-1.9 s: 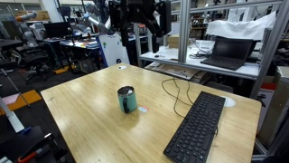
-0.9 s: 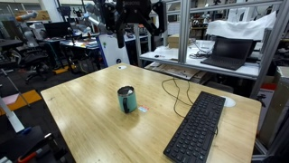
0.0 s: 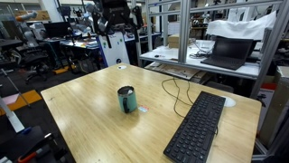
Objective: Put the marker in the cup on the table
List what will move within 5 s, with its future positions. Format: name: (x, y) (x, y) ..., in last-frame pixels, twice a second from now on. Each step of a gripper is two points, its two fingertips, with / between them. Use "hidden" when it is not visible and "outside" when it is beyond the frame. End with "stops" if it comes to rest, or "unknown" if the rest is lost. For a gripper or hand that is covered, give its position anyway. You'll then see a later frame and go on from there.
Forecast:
gripper: (137, 42)/(112, 48) (136, 57)/(114, 62) (136, 57)/(115, 62) (134, 51)/(119, 57) (132, 48)/(122, 54) (135, 60)/(128, 66) (133, 65)/(127, 70) (128, 70)/(121, 76) (128, 70)/(121, 77) (128, 73)/(120, 80) (129, 78)/(120, 86)

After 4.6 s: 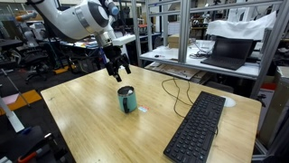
black and white marker: (129, 99) (129, 99) (129, 99) (129, 99) (129, 98) (129, 96) (129, 87) (132, 83) (137, 90) (135, 100) (133, 111)
gripper: (129, 73)/(120, 81) (129, 80)/(121, 87) (130, 88)/(124, 93) (130, 90)/(124, 95) (129, 94)/(126, 96) (129, 90)/(127, 92) (129, 82)/(127, 83) (132, 75)/(130, 77) (138, 88)/(135, 90) (135, 108)/(131, 110) (137, 109)/(132, 111)

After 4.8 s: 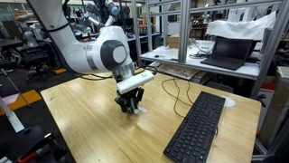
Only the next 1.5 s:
black and white marker: (134, 107) (132, 118) (125, 125) (115, 130)
gripper: (136, 110)/(132, 112) (138, 105)/(128, 110) (135, 96)/(118, 104) (132, 91)/(114, 99)

